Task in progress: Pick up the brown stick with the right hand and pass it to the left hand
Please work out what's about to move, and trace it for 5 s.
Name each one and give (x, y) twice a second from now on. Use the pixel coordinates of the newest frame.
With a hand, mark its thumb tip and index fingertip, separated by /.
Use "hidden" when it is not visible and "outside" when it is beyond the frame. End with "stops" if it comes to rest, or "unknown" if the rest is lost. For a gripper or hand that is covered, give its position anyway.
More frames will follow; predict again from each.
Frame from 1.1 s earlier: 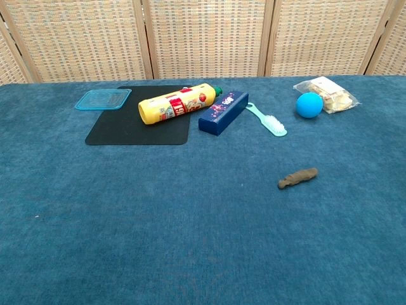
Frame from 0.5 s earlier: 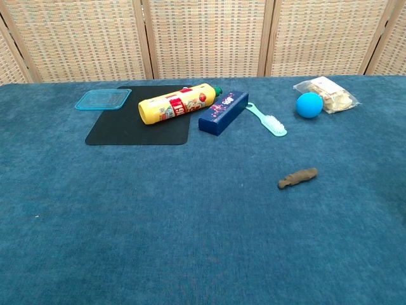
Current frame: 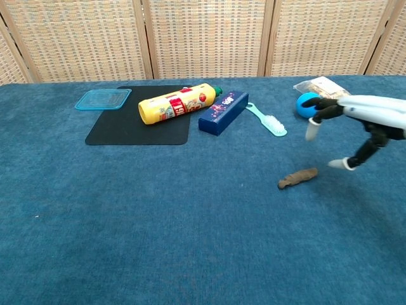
brown clay stick: (298, 178) (298, 178) (298, 178) (300, 177) (299, 173) (290, 165) (242, 144) (216, 138) (211, 139) stops
left robot hand: outside outside outside outside outside outside (27, 147)/(60, 71) (122, 145)/(150, 102) (172, 145)/(192, 116) (187, 143)/(203, 124) (193, 146)/(206, 131)
right robot hand: (330, 164)/(309, 139) (307, 171)/(294, 158) (305, 180)/(293, 169) (307, 181)/(296, 171) (306, 176)/(298, 167) (297, 168)/(291, 159) (249, 149)/(245, 139) (224, 142)/(222, 135) (219, 143)/(217, 136) stops

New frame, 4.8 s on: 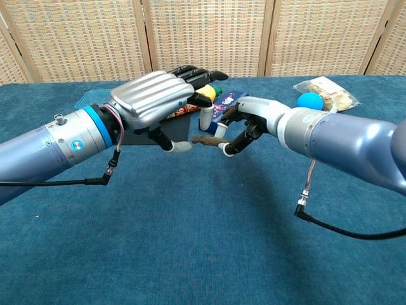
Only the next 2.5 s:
brown clay stick: (212, 141) (211, 142) (212, 143) (212, 142) (214, 142) (225, 139)
left robot hand: (190, 146)/(204, 128) (196, 147)/(207, 133) (198, 146)/(206, 135) (200, 144)/(205, 136) (201, 142)/(205, 136) (193, 138)/(195, 133)
right robot hand: (219, 146)/(218, 138) (218, 147)/(217, 139) (220, 148)/(218, 141) (221, 148)/(219, 141) (222, 148)/(221, 141) (233, 143)/(232, 136)

